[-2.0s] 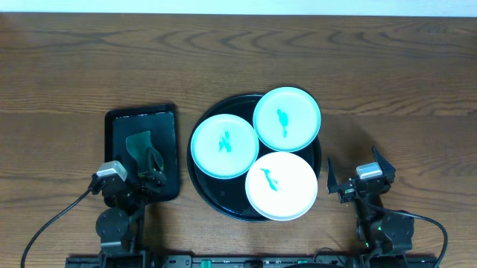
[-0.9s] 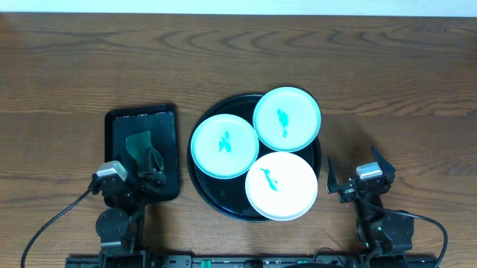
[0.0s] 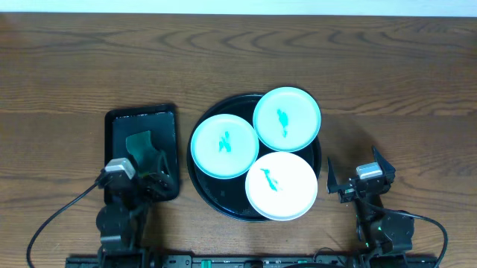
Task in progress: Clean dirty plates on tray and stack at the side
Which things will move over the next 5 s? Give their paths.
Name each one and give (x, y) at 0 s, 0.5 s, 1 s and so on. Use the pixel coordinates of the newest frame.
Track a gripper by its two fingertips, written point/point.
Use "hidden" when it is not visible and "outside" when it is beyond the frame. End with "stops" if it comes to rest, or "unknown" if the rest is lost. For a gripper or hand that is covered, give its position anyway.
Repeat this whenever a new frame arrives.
robot's left gripper: (134, 157)/(162, 153) (135, 155)/(164, 143) (135, 154)/(165, 139) (135, 153)/(165, 139) (135, 153)/(165, 139) (135, 151)/(164, 137) (135, 151)/(164, 137) (135, 153)/(165, 139) (135, 153)/(165, 139) (132, 157)/(162, 143) (130, 161)/(161, 146)
robot's right gripper: (329, 158)/(370, 148) (329, 158)/(370, 148) (329, 158)/(370, 148) (329, 157)/(371, 148) (325, 159)/(366, 146) (323, 150)/(363, 130) (311, 127)/(345, 119) (306, 126)/(338, 123) (305, 122)/(337, 119) (257, 127)/(275, 125) (254, 137)/(264, 137)

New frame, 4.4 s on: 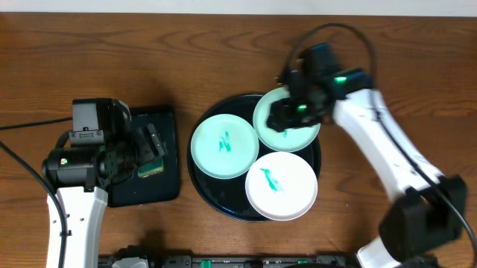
robot's left gripper: (133, 155)/(162, 141) (130, 161)/(161, 146) (130, 163)/(161, 148) (130, 163)/(161, 148) (130, 163)/(161, 148) (131, 163)/(161, 148) (130, 163)/(161, 148) (130, 163)/(161, 148) (122, 161)/(139, 153) (135, 156)/(147, 151) (143, 154)/(150, 151)
robot's right gripper: (265, 124)/(285, 121) (255, 138)/(265, 138) (251, 141)/(256, 141) (253, 142)/(268, 144) (255, 143)/(268, 144) (258, 134)/(271, 135) (250, 149)/(263, 150) (254, 147)/(257, 147) stops

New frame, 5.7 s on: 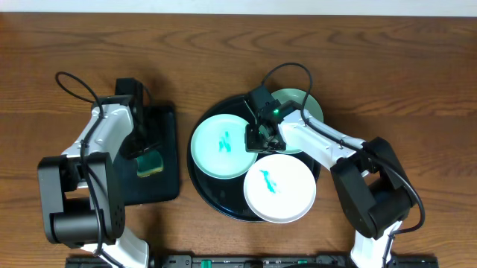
green and yellow sponge: (145, 153) (142, 147) (124, 116) (116, 115) (116, 115) (117, 114) (128, 123) (153, 141) (175, 137) (204, 146) (217, 152)
robot's left gripper: (139, 153)/(154, 147) (145, 150)/(146, 150) (119, 120)/(120, 119) (110, 118)/(112, 118) (111, 118)/(112, 118) (111, 118)/(112, 118) (120, 119)/(122, 119) (150, 142)/(151, 141) (180, 131)/(181, 131) (207, 146)/(209, 146) (218, 148)/(219, 148)

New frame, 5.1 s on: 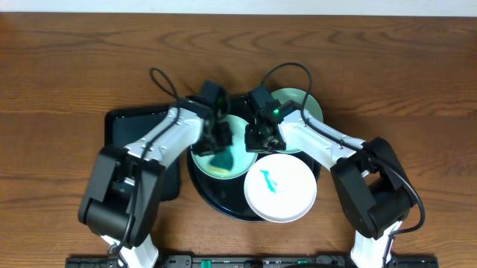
green and yellow sponge: (218, 153) (234, 151) (219, 142) (225, 143) (240, 146) (227, 141) (207, 143) (190, 141) (166, 139) (148, 156) (148, 156)
robot's left gripper: (224, 150)/(225, 150) (236, 151)/(237, 151) (208, 136)/(209, 135) (222, 152)/(223, 152) (242, 143)/(243, 142) (224, 139)/(225, 138) (194, 143)/(195, 143) (195, 130)/(196, 129) (141, 134)/(143, 133) (142, 152)/(148, 149) (125, 148)/(153, 137)

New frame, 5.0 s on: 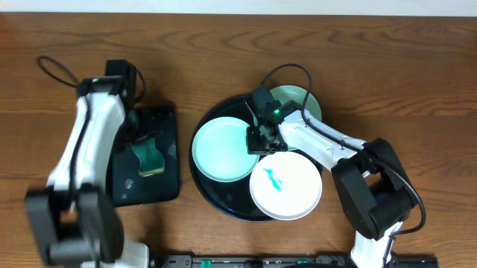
mint green plate: (226, 149) (222, 148) (229, 143) (232, 127) (233, 119) (242, 117) (248, 109) (249, 107) (250, 111) (251, 114) (329, 77)
robot's left gripper: (125, 148)/(153, 137) (116, 146)/(147, 131) (118, 149)/(149, 134) stops
robot's right gripper: (257, 149)/(257, 149) (252, 150)/(252, 150) (267, 142)/(267, 142) (259, 123)/(259, 123) (274, 110)/(274, 110) (271, 105)/(271, 105) (268, 90)/(268, 90) (267, 90)/(267, 90) (265, 92)/(265, 92) (272, 103)/(272, 103) (368, 80)/(368, 80)

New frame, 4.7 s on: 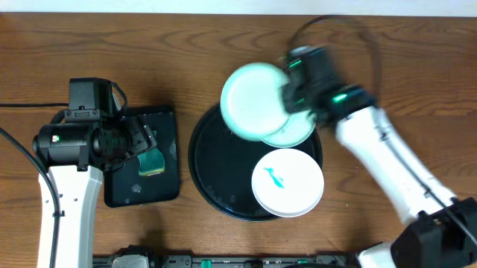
mint green plate: (257, 101) (360, 76) (383, 103) (375, 109) stops
mint green plate: (283, 115) (283, 115) (283, 115) (283, 115) (283, 115) (283, 115) (280, 116) (272, 111) (254, 122) (248, 128) (251, 126)
robot's left gripper: (118, 152)/(150, 137) (118, 152)/(150, 137) (118, 152)/(150, 137) (118, 152)/(150, 137) (118, 152)/(150, 137) (118, 152)/(150, 137) (118, 153)/(150, 138) (118, 153)/(150, 138) (118, 151)/(150, 137) (123, 146)/(153, 133) (139, 148)/(154, 142)
robot's right gripper: (294, 89)/(294, 89) (407, 92)/(407, 92) (406, 125)/(407, 125) (420, 97)/(429, 106) (356, 104)/(381, 118) (314, 103)/(335, 108) (298, 101)/(309, 103) (302, 106)/(302, 106) (281, 121)/(281, 121) (281, 121)/(281, 121) (282, 125)/(282, 125)

